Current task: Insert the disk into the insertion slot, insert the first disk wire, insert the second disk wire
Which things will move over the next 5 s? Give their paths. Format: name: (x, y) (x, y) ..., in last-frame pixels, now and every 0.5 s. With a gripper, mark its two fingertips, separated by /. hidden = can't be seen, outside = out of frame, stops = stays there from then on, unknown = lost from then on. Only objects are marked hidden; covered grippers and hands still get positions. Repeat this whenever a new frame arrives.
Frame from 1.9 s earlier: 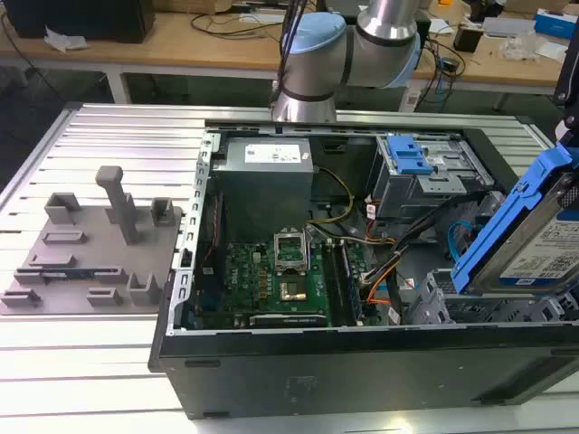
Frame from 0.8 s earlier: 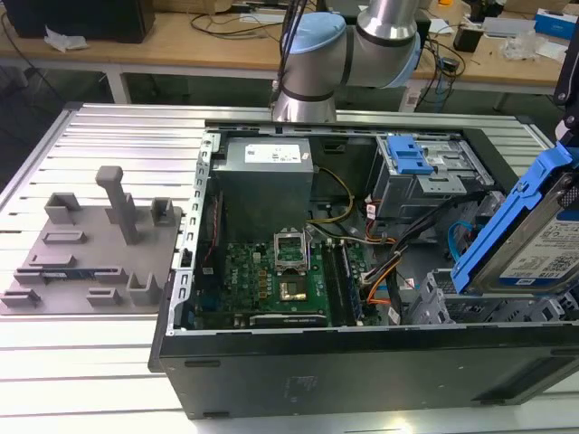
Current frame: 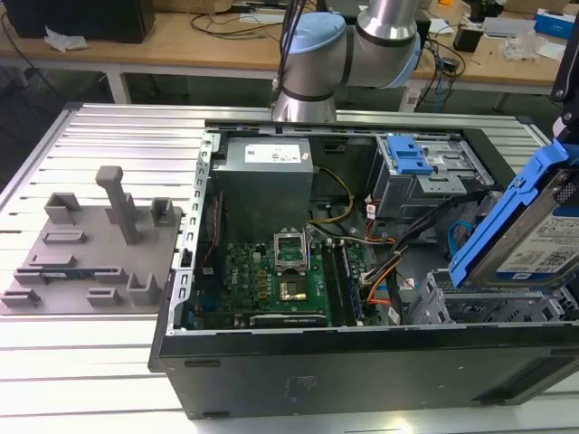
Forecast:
hard disk in blue caddy: (555, 217) (556, 216) (557, 215) (558, 214) (555, 211) (553, 209) (551, 211) (549, 211) (545, 210) (542, 210) (540, 211)
gripper: (550, 172)/(571, 198) (551, 169)/(571, 194) (552, 169)/(572, 195) (552, 169)/(572, 195) (549, 166)/(568, 191) (544, 164)/(564, 189) (543, 166)/(563, 191) (539, 167)/(559, 191) (535, 166)/(555, 189) (531, 165)/(551, 188) (529, 166)/(548, 190)

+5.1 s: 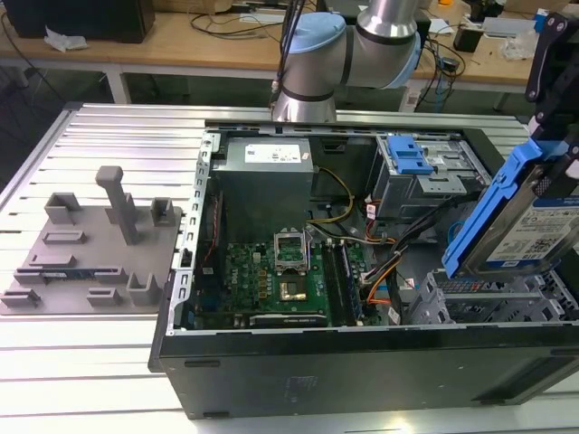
hard disk in blue caddy: (539, 212) (539, 212) (538, 213) (537, 215) (536, 216) (534, 218) (532, 222) (530, 226) (529, 228) (525, 233) (521, 238)
gripper: (529, 166)/(548, 190) (528, 168)/(547, 191) (528, 169)/(546, 192) (527, 170)/(546, 193) (526, 171)/(545, 195) (525, 174)/(543, 197) (523, 178)/(540, 201) (520, 182)/(538, 205) (519, 185)/(536, 208) (518, 188)/(535, 212) (513, 195)/(529, 218)

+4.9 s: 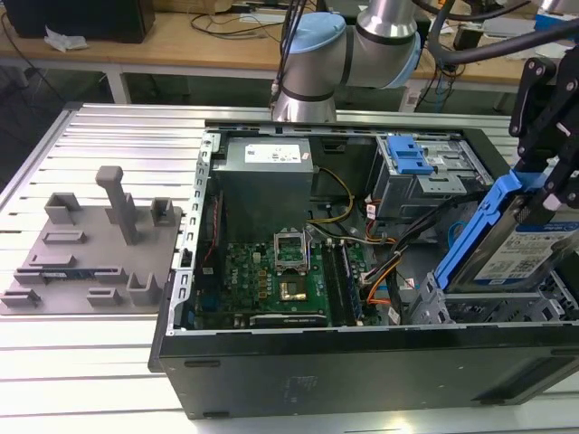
hard disk in blue caddy: (522, 237) (518, 243) (513, 249) (509, 255) (505, 261) (492, 277) (478, 295) (463, 314) stops
gripper: (514, 193)/(531, 217) (510, 200)/(525, 224) (505, 208)/(520, 231) (500, 215)/(515, 238) (497, 220)/(511, 243) (495, 221)/(511, 247) (492, 213)/(517, 253) (492, 213)/(517, 253) (492, 213)/(517, 253) (492, 213)/(517, 253) (489, 208)/(513, 246)

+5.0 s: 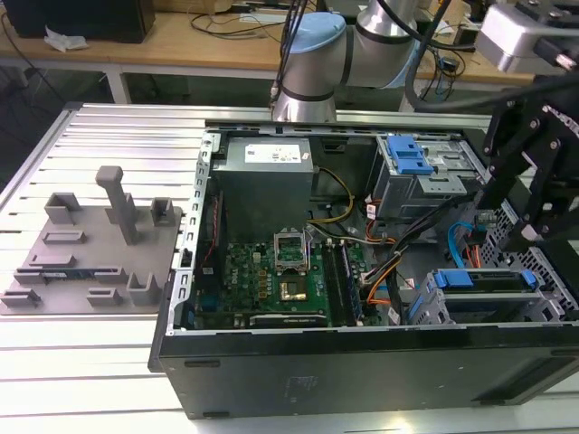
gripper: (489, 208)/(513, 246) (476, 187)/(498, 220) (473, 179)/(495, 207) (480, 181)/(501, 208) (480, 183)/(498, 210) (480, 184)/(499, 210) (484, 187)/(505, 209) (499, 187)/(522, 207) (496, 189)/(517, 208) (488, 195)/(507, 213) (488, 198)/(501, 210)

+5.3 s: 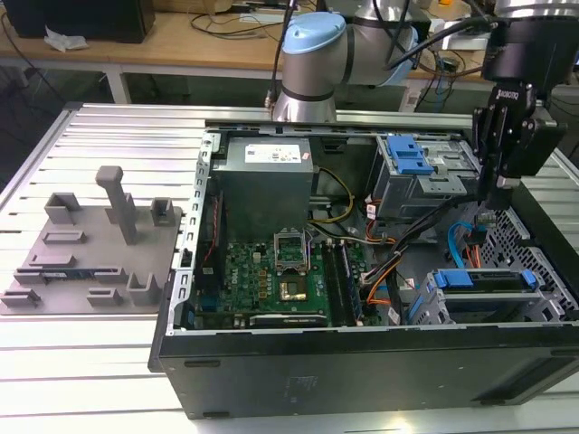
gripper: (489, 199)/(499, 207) (487, 201)/(497, 208) (486, 201)/(496, 209) (489, 203)/(500, 211) (495, 204)/(505, 211) (490, 203)/(499, 210) (488, 204)/(498, 211) (486, 208)/(496, 214) (486, 210)/(496, 216) (486, 212)/(496, 219) (486, 215)/(496, 221)

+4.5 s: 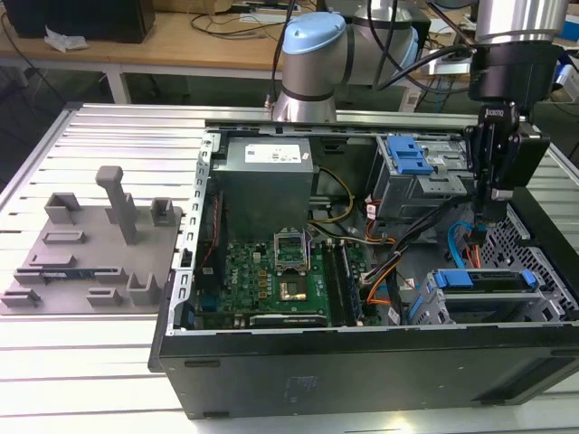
gripper: (486, 212)/(496, 219) (486, 215)/(496, 221) (486, 216)/(496, 222) (489, 219)/(492, 221) (489, 219)/(492, 221) (489, 219)/(492, 221) (485, 217)/(488, 218) (478, 212)/(481, 215) stops

